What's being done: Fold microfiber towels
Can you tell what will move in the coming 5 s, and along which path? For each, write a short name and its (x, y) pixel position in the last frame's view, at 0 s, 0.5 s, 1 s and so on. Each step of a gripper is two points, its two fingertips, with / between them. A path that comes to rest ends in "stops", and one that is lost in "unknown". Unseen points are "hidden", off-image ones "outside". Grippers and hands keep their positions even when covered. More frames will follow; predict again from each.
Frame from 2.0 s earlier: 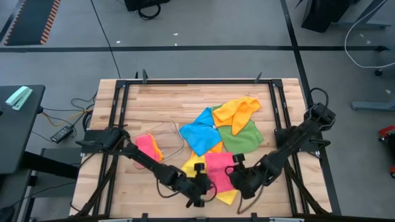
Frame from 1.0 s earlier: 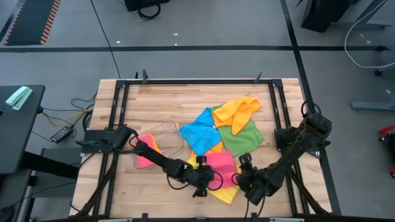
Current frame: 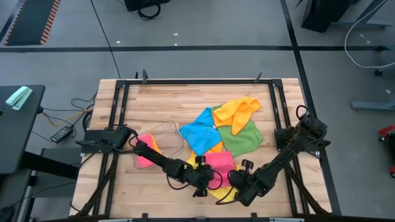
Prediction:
robot's left gripper: (212, 176)/(212, 179) (212, 175)/(212, 179) (211, 176)/(211, 180) (210, 179)/(210, 183) (210, 180)/(209, 185) (205, 158)/(206, 164) (204, 151)/(205, 157) (205, 157)/(206, 162) (209, 160)/(209, 160) (210, 170)/(209, 171) (208, 175)/(208, 176)
robot's right gripper: (235, 181)/(236, 177) (233, 168)/(233, 166) (241, 177)/(241, 175) (229, 191)/(227, 185) (228, 177)/(227, 169) (232, 162)/(232, 155) (231, 163)/(231, 155) (229, 166)/(229, 158) (228, 164)/(228, 156) (226, 162)/(225, 155) (226, 165)/(224, 158)

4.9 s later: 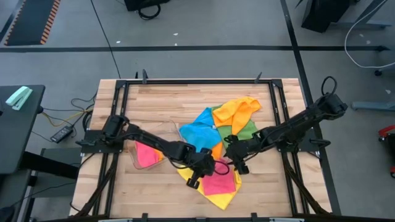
pink microfiber towel: (218, 176) (218, 176) (218, 177) (218, 179) (219, 181) (219, 183) (220, 184) stops
robot's left gripper: (209, 175)/(208, 175) (208, 176)/(208, 176) (208, 177)/(208, 178) (209, 183)/(209, 184) (207, 189)/(207, 190) (207, 192)/(206, 193) (208, 190)/(205, 197) (212, 182)/(211, 187) (209, 193)/(208, 197) stops
robot's right gripper: (226, 164)/(224, 157) (227, 169)/(225, 163) (228, 169)/(228, 168) (233, 180)/(233, 179) (233, 188)/(232, 188) (233, 195)/(232, 192) (235, 192)/(233, 185) (222, 175)/(221, 168) (219, 175)/(218, 168) (217, 175)/(216, 168) (216, 173)/(216, 171)

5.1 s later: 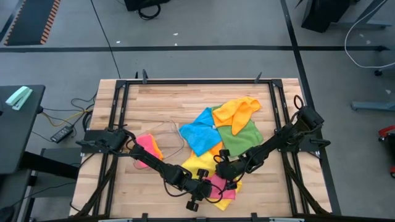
robot's left gripper: (208, 193)/(207, 196) (208, 193)/(208, 195) (209, 192)/(208, 195) (211, 189)/(210, 193) (211, 186)/(211, 190) (213, 180)/(213, 184) (208, 176)/(210, 187) (209, 182)/(209, 186) (209, 184)/(209, 184) (205, 180)/(205, 180) (206, 178)/(206, 179)
robot's right gripper: (216, 173)/(216, 171) (218, 172)/(218, 172) (219, 179)/(219, 179) (227, 193)/(227, 192) (235, 200)/(235, 198) (234, 197)/(232, 191) (224, 191)/(223, 183) (224, 190)/(223, 183) (224, 184)/(223, 177) (217, 184)/(215, 171) (218, 183)/(217, 173)

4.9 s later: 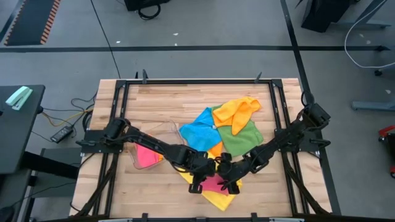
pink microfiber towel: (216, 184) (216, 184) (217, 184) (216, 183) (214, 182) (197, 180) (170, 174) (159, 169) (148, 164) (145, 159) (144, 155)
robot's left gripper: (206, 178)/(206, 179) (208, 178)/(208, 181) (211, 173)/(211, 178) (212, 170)/(213, 182) (207, 173)/(208, 180) (194, 179)/(194, 180) (151, 176)/(151, 177) (150, 169)/(150, 169) (141, 159)/(141, 159) (140, 147)/(140, 147) (135, 142)/(135, 142)
robot's right gripper: (218, 184)/(216, 173) (220, 179)/(219, 178) (222, 180)/(222, 179) (219, 178)/(219, 177) (218, 177)/(218, 176) (219, 182)/(218, 175) (218, 181)/(218, 172) (217, 181)/(216, 172) (217, 180)/(216, 171) (215, 178)/(215, 169) (214, 176)/(214, 167)

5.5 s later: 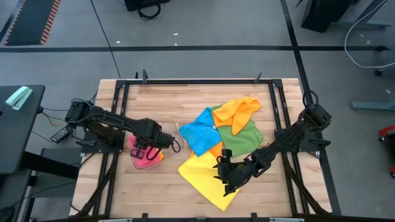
robot's left gripper: (143, 138)/(141, 143) (144, 134)/(142, 145) (144, 139)/(145, 148) (184, 123)/(188, 131) (197, 129)/(200, 137) (202, 138)/(203, 144) (202, 132)/(203, 136) (200, 118)/(200, 120) (200, 109)/(200, 111) stops
robot's right gripper: (214, 176)/(213, 168) (214, 177)/(213, 168) (215, 179)/(214, 170) (213, 176)/(212, 167) (211, 154)/(212, 145) (217, 147)/(219, 139) (218, 142)/(219, 134) (229, 122)/(230, 115) (224, 122)/(223, 115) (225, 122)/(224, 115) (223, 116)/(222, 110)

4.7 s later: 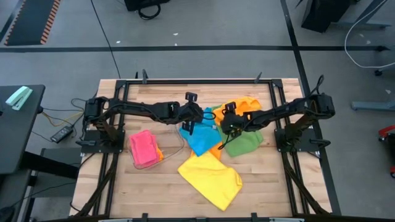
orange microfiber towel: (236, 113) (236, 113) (236, 113) (236, 113) (234, 114) (230, 114) (227, 115) (225, 117) (223, 121) (221, 134) (222, 150)
robot's left gripper: (199, 108)/(199, 110) (199, 108)/(199, 110) (199, 109)/(199, 109) (199, 109)/(199, 110) (208, 108)/(208, 112) (214, 104)/(216, 113) (214, 102)/(216, 109) (211, 111)/(211, 114) (207, 113)/(207, 113) (204, 125)/(204, 126) (203, 153)/(203, 154)
robot's right gripper: (226, 120)/(224, 113) (221, 117)/(220, 110) (220, 114)/(218, 108) (219, 115)/(218, 113) (216, 108)/(216, 108) (218, 103)/(218, 102) (219, 106)/(219, 106) (222, 102)/(222, 101) (226, 101)/(226, 100) (233, 121)/(233, 121) (238, 156)/(238, 156)

